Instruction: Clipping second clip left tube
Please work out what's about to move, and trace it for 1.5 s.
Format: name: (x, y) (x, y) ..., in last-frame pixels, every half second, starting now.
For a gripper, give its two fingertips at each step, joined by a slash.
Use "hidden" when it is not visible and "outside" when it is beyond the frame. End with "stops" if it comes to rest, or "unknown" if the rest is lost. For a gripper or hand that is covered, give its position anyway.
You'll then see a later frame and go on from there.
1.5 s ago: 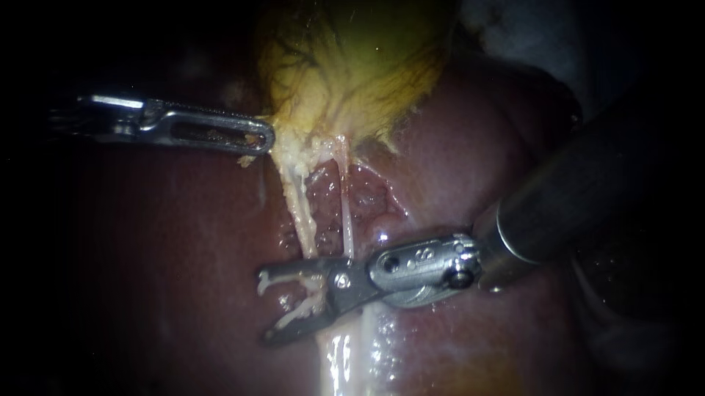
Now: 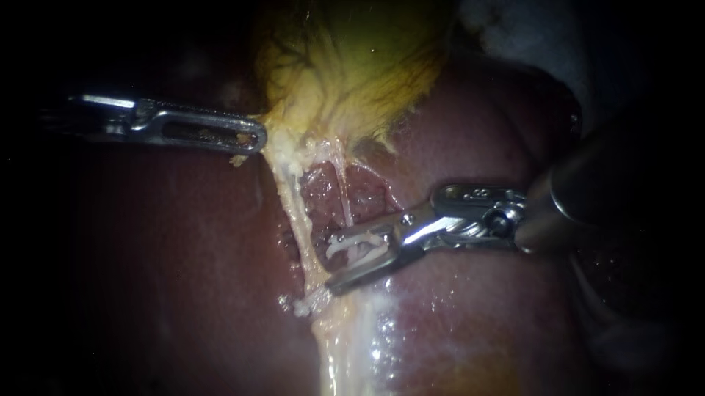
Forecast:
white surgical clip: (355, 255) (330, 257) (311, 281) (302, 289)
right gripper: (329, 241)/(329, 289) (307, 245)/(304, 288) (282, 272)/(286, 311) (271, 285)/(279, 318)

